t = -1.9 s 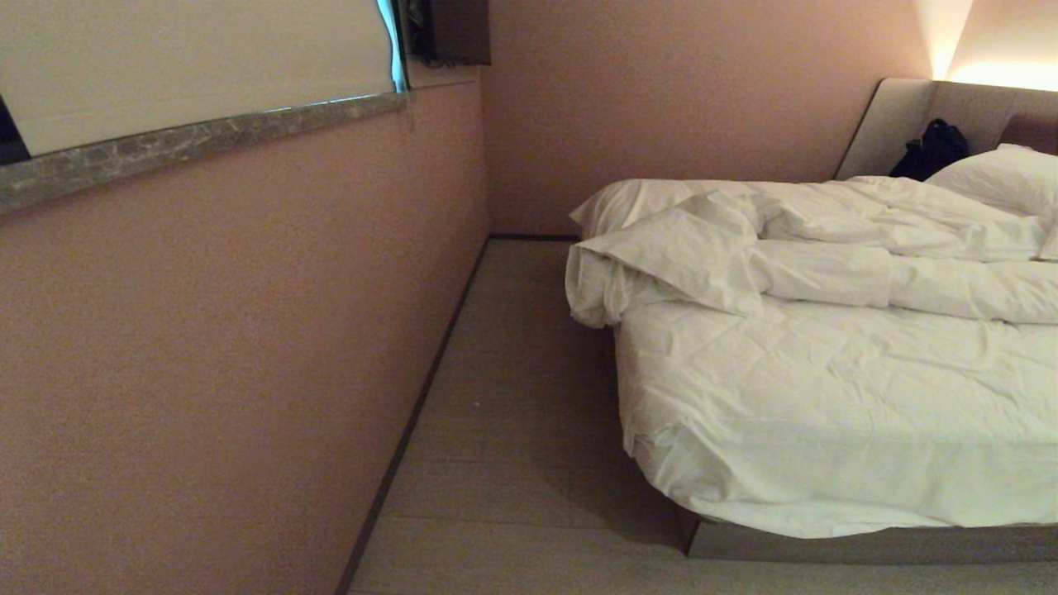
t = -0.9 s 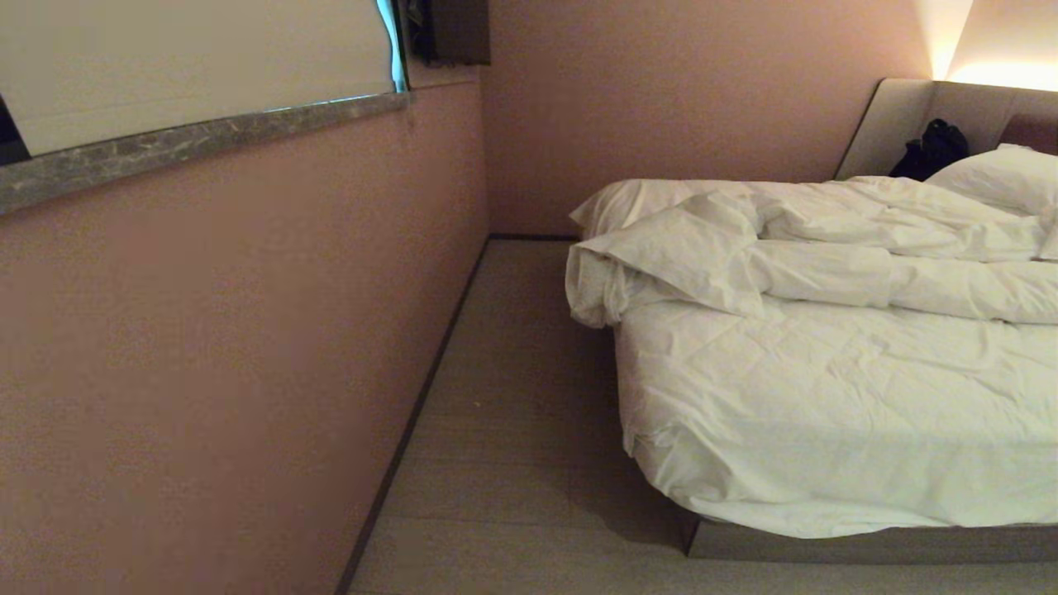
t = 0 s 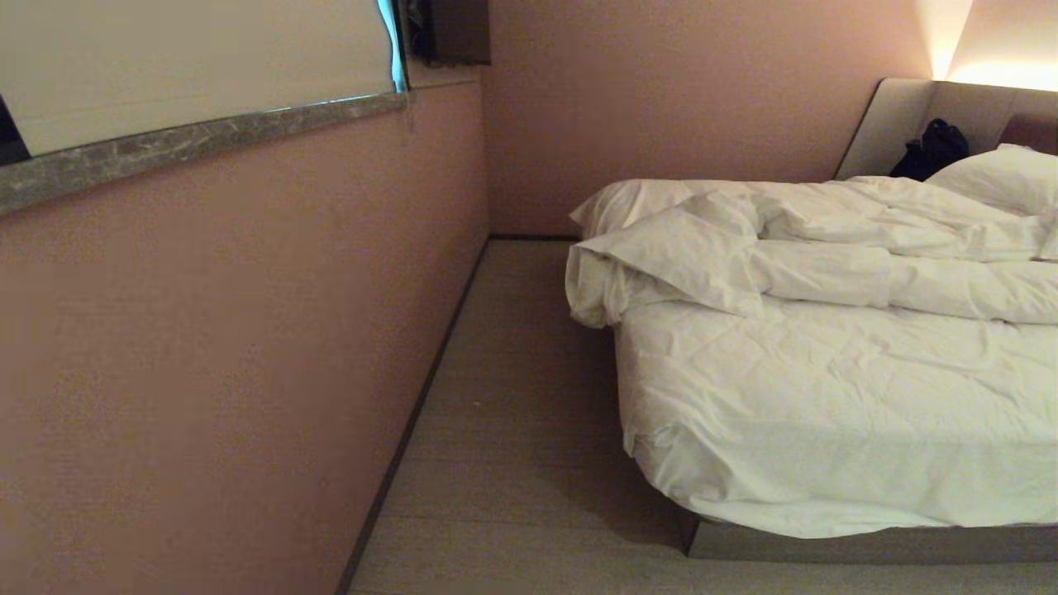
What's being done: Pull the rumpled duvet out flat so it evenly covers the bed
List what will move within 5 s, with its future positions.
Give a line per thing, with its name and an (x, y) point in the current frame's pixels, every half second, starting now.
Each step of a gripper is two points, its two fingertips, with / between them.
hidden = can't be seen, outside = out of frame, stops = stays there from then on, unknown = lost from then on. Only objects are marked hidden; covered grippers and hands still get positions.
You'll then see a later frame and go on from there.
white duvet: (805, 248) (808, 257) (812, 266) (813, 268) (813, 269) (813, 269) (815, 272) (798, 275) (781, 276) (764, 278) (749, 280)

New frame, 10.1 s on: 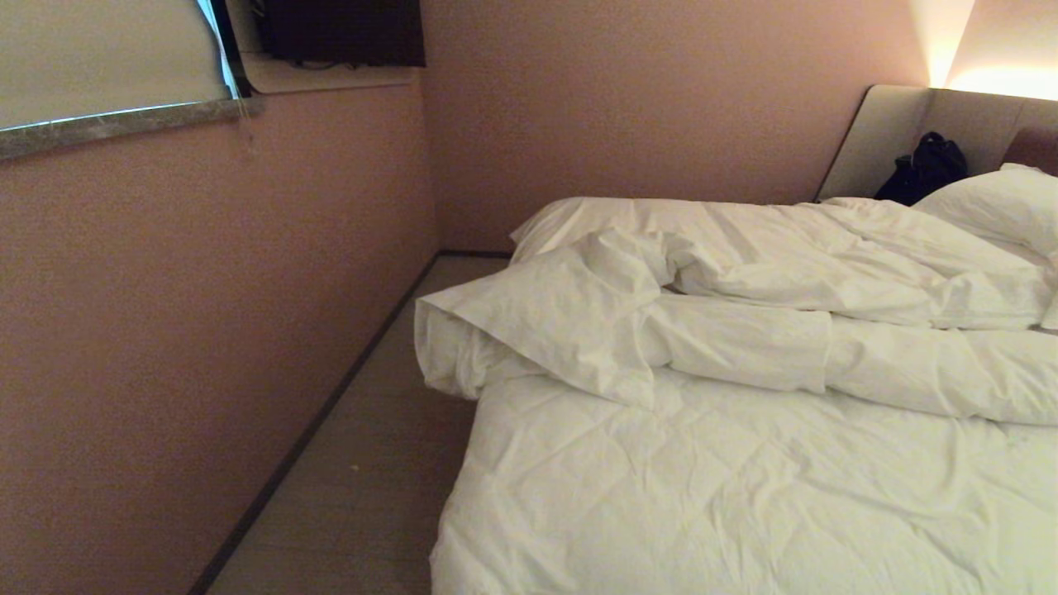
robot's right gripper: outside outside outside outside outside outside outside outside (1008, 530)/(1009, 530) (858, 365)/(858, 365) (754, 331)/(754, 331)

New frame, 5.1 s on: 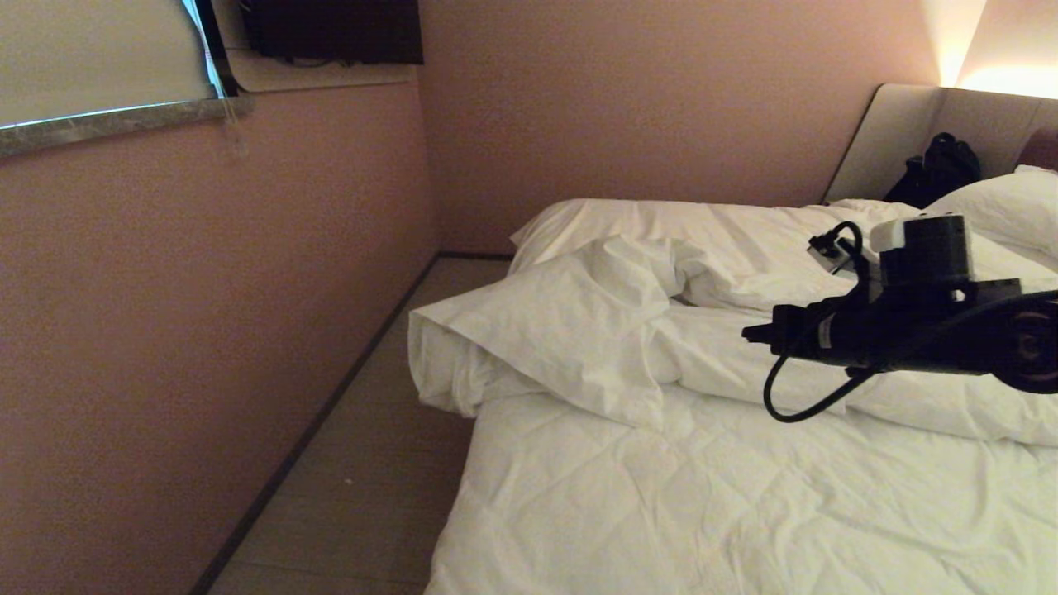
robot's right gripper: (747, 333)/(747, 333) (709, 341)/(710, 341) (674, 353)/(674, 353) (661, 363)/(661, 363) (658, 374)/(658, 374) (656, 386)/(660, 387) (642, 390)/(674, 393) (628, 396)/(671, 398) (619, 396)/(666, 398) (613, 400)/(662, 400) (620, 401)/(651, 401)

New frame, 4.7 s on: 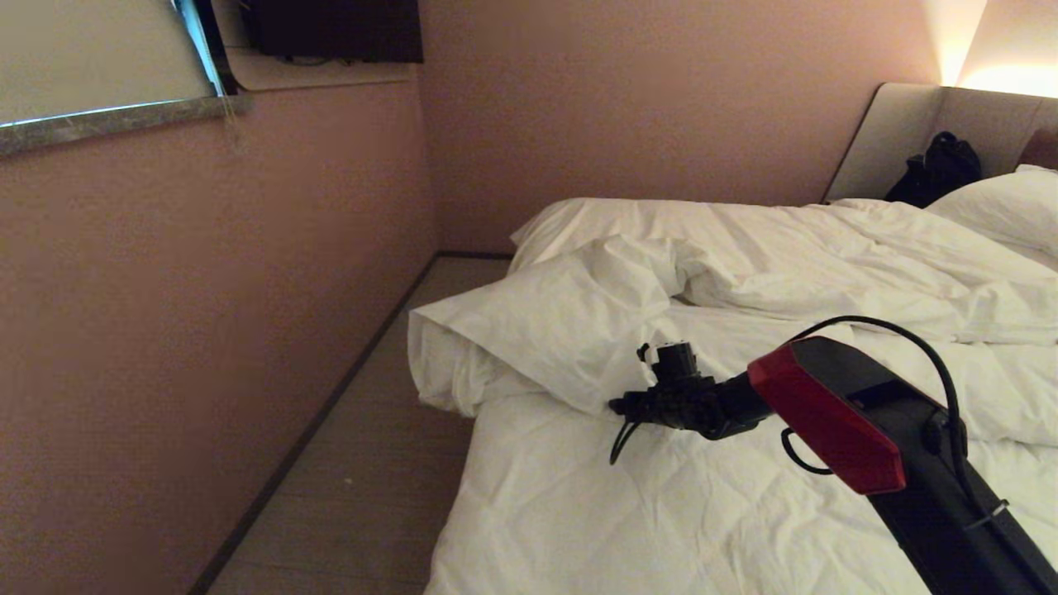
white duvet: (754, 312) (754, 312) (754, 312) (753, 312) (749, 315) (743, 319) (733, 327) (723, 338) (714, 348) (708, 355) (706, 357)
robot's right gripper: (612, 401)/(661, 401) (628, 402)/(638, 401) (631, 395)/(631, 395) (618, 392)/(618, 392) (577, 398)/(577, 398) (541, 408)/(541, 408) (488, 455)/(488, 455) (441, 521)/(441, 521) outside outside outside

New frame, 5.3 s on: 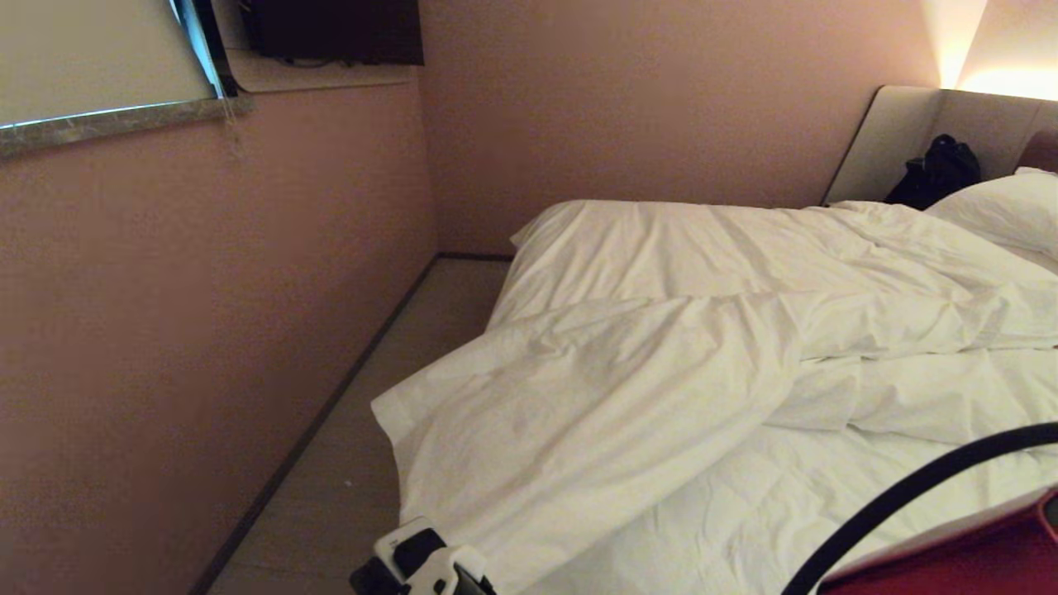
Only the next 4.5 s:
robot's right gripper: outside outside (370, 545)/(453, 512) (453, 389)/(528, 387) (486, 373)/(557, 376) (488, 404)/(558, 411) (533, 340)/(597, 359) (604, 300)/(631, 310) (667, 283)/(667, 284) (725, 269)/(725, 269)

